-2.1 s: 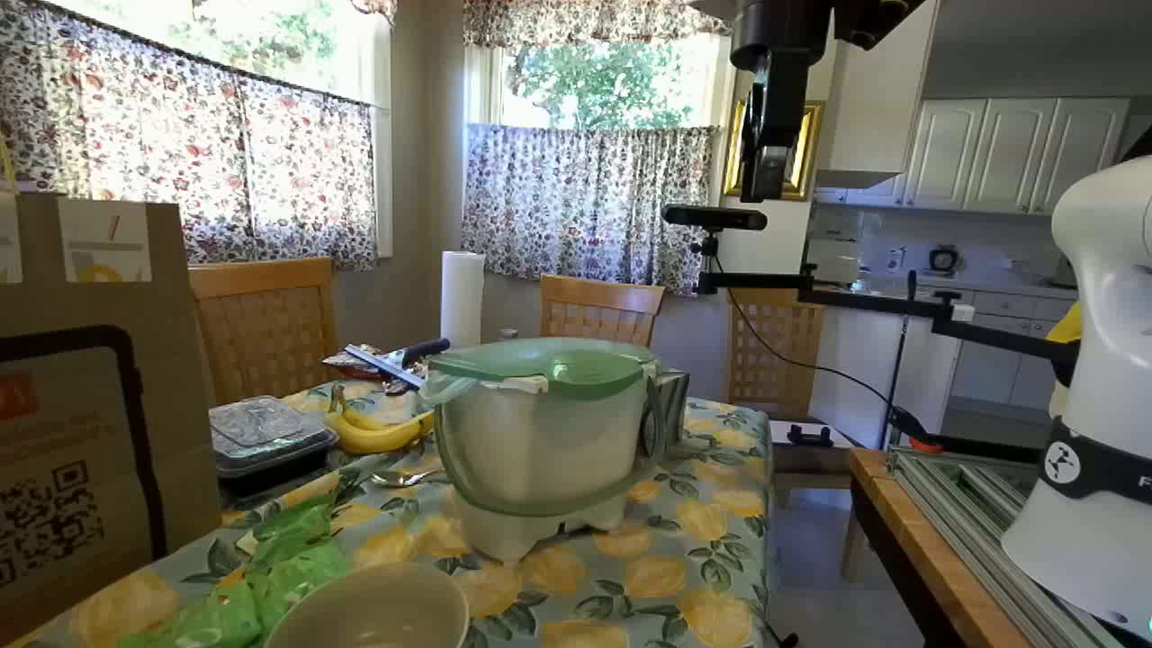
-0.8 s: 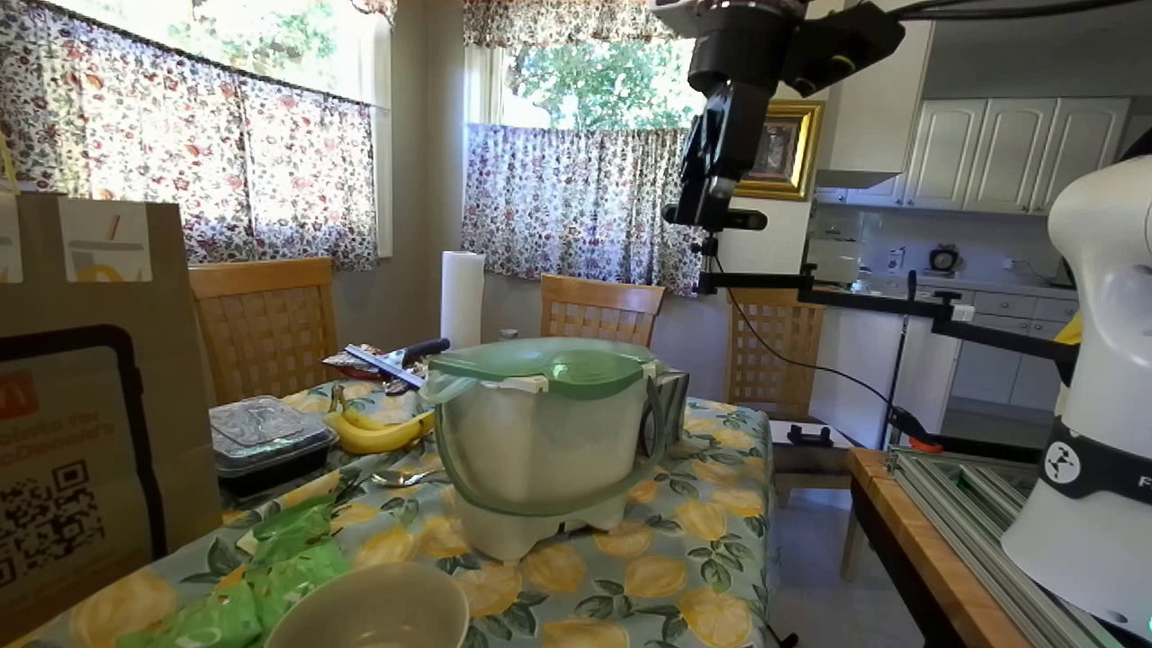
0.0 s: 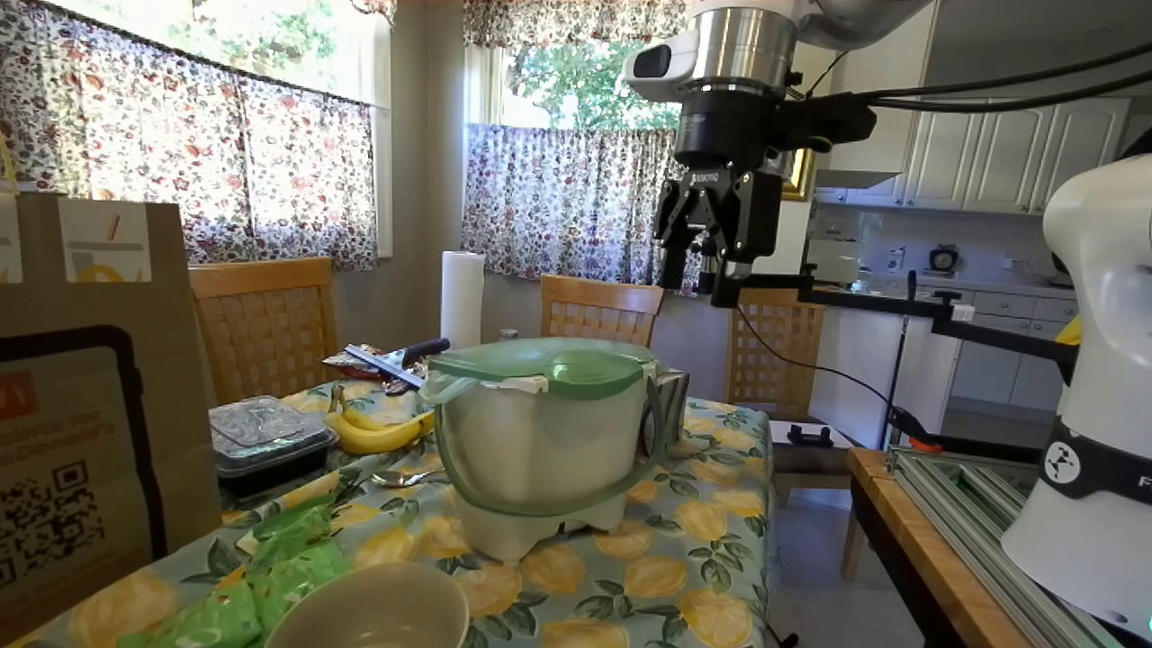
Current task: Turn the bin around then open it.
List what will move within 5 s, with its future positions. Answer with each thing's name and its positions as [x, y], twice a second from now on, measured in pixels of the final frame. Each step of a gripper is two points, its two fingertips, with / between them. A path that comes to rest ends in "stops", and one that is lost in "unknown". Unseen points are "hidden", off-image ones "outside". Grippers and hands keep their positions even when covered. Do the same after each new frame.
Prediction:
gripper: [669, 288]/[720, 306] [669, 348]/[737, 385] [646, 417]/[707, 476] [617, 424]/[652, 495] [607, 443]/[639, 518] [590, 450]/[623, 526] [585, 453]/[616, 526] [567, 481]/[608, 552] [558, 489]/[607, 554] [569, 495]/[605, 558] [569, 504]/[580, 529]

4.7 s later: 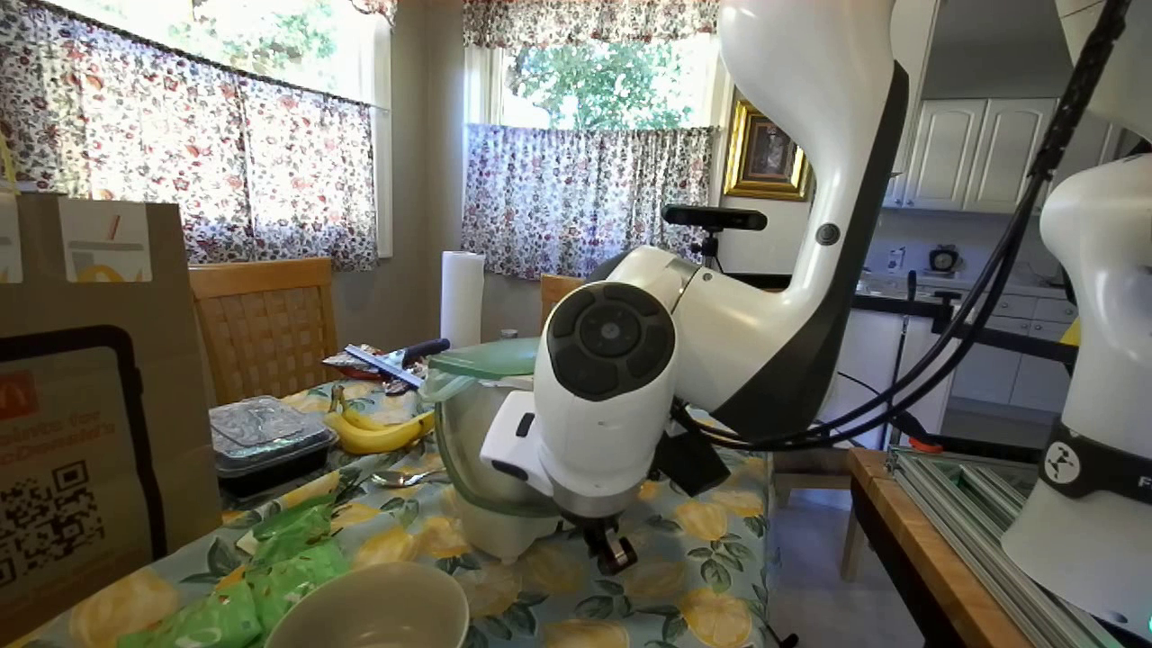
gripper: [571, 504]/[594, 550] [567, 501]/[570, 509] [558, 469]/[570, 514] [558, 466]/[570, 522] [560, 489]/[562, 501] [554, 498]/[555, 506] [562, 481]/[562, 490] [591, 420]/[590, 428] [623, 415]/[630, 463] [607, 433]/[626, 513] [590, 445]/[612, 524]

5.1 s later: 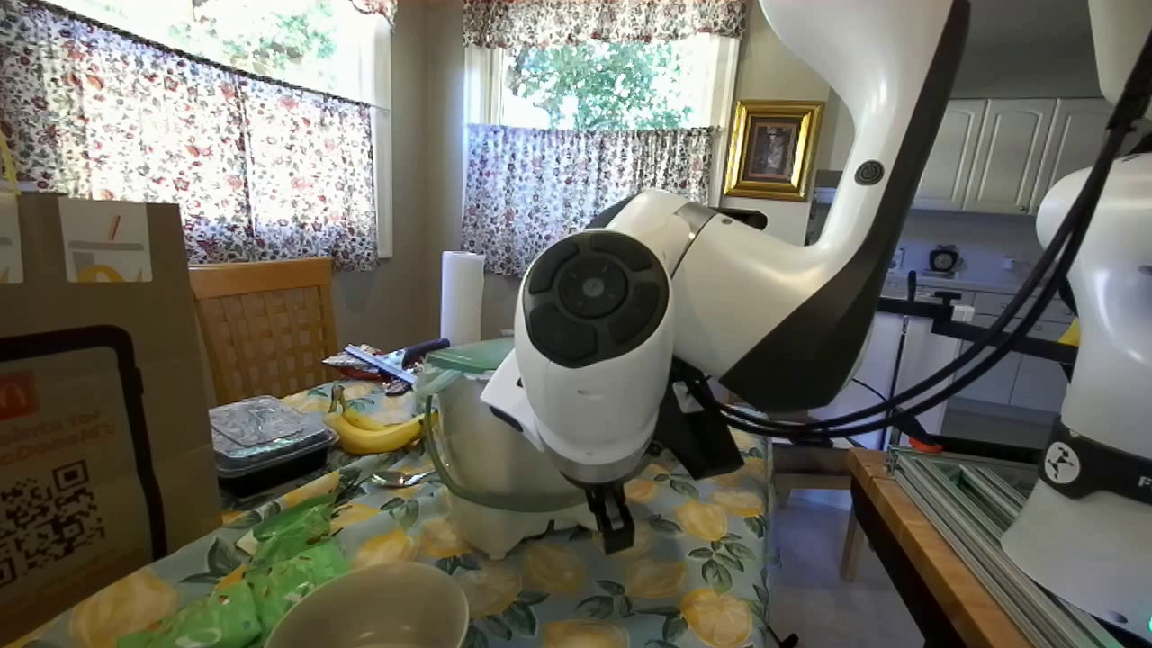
white bin with green lid and handle: [535, 441] [535, 441] [535, 441] [535, 441] [535, 441] [535, 441] [535, 443] [540, 446] [557, 448] [578, 443] [591, 436]
gripper: [582, 444]/[605, 522] [551, 464]/[571, 542] [528, 485]/[541, 569] [525, 505]/[533, 563] [524, 494]/[534, 577] [527, 506]/[531, 543] [526, 508]/[527, 519] [539, 508]/[539, 519] [555, 492]/[554, 503] [574, 465]/[573, 476] [583, 424]/[581, 433]

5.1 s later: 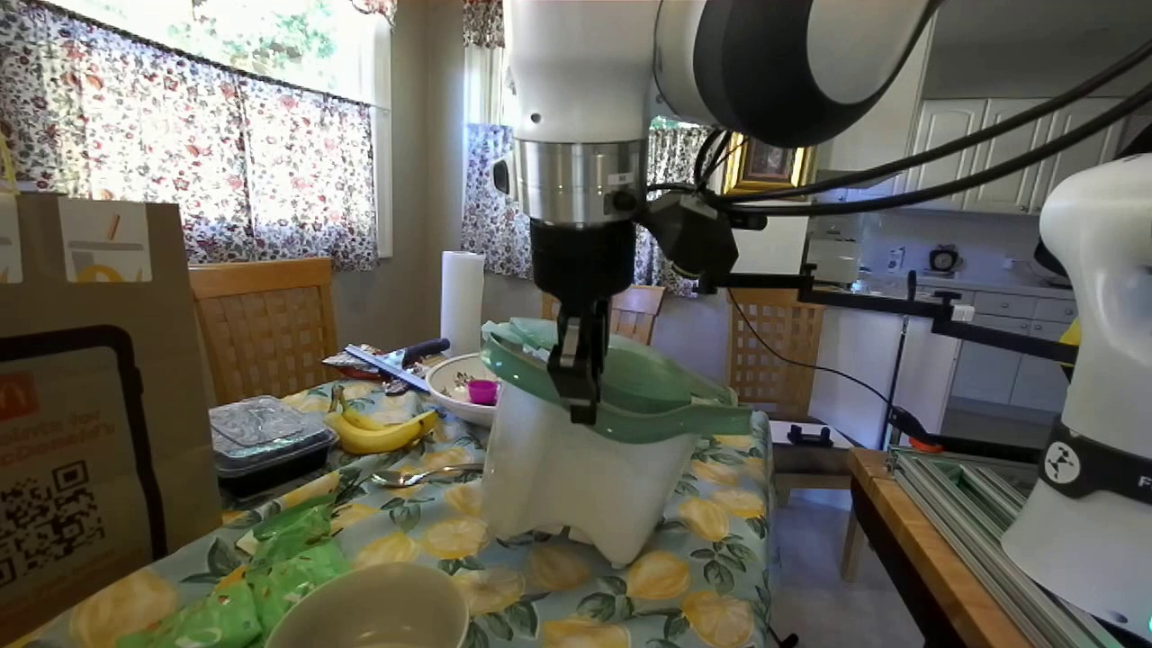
white bin with green lid and handle: [594, 434] [602, 407] [646, 407] [643, 409] [633, 422] [622, 436] [608, 450] [584, 462] [561, 474] [559, 470] [559, 463]
gripper: [584, 410]/[582, 418] [594, 356]/[591, 362] [620, 327]/[617, 330] [607, 293]/[602, 291] [606, 282]/[600, 279] [551, 272]/[542, 266] [520, 262]/[510, 253] [510, 291]/[501, 284] [511, 294]/[505, 286] [520, 287]/[515, 280] [533, 280]/[523, 265]

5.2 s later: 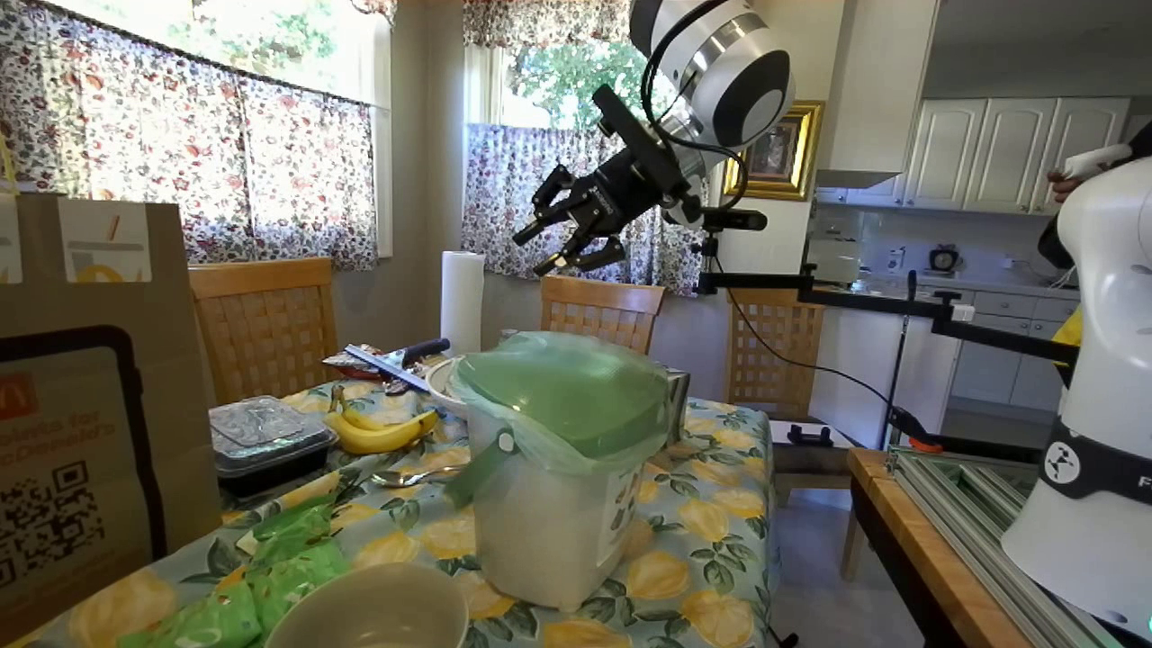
gripper: [537, 274]/[518, 246] [565, 317]/[506, 257] [650, 417]/[565, 383] [739, 441]/[671, 460] [744, 394]/[701, 440] [728, 378]/[690, 428] [716, 378]/[684, 436] [714, 375]/[686, 436] [691, 349]/[682, 423] [670, 345]/[669, 423] [670, 346]/[669, 423]

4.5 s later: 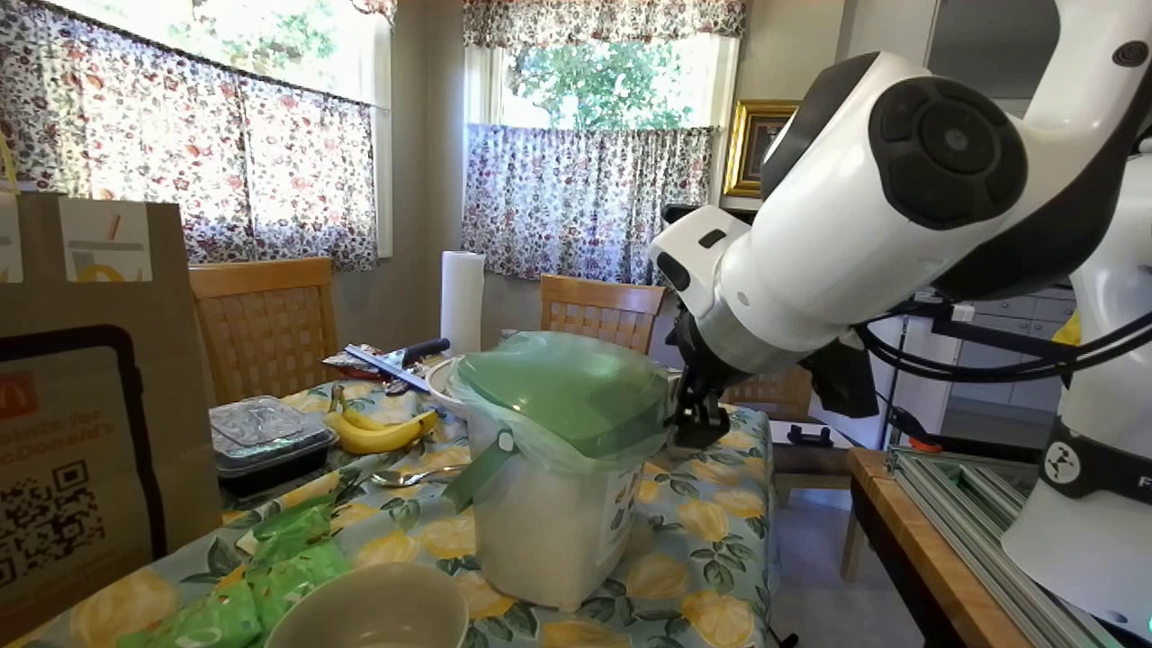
gripper: [670, 345]/[669, 423] [670, 346]/[669, 423] [674, 355]/[675, 432] [672, 354]/[671, 429] [666, 360]/[665, 436] [660, 362]/[659, 438] [661, 362]/[659, 437] [662, 352]/[658, 427] [665, 342]/[658, 419] [660, 330]/[649, 406] [668, 323]/[653, 399]

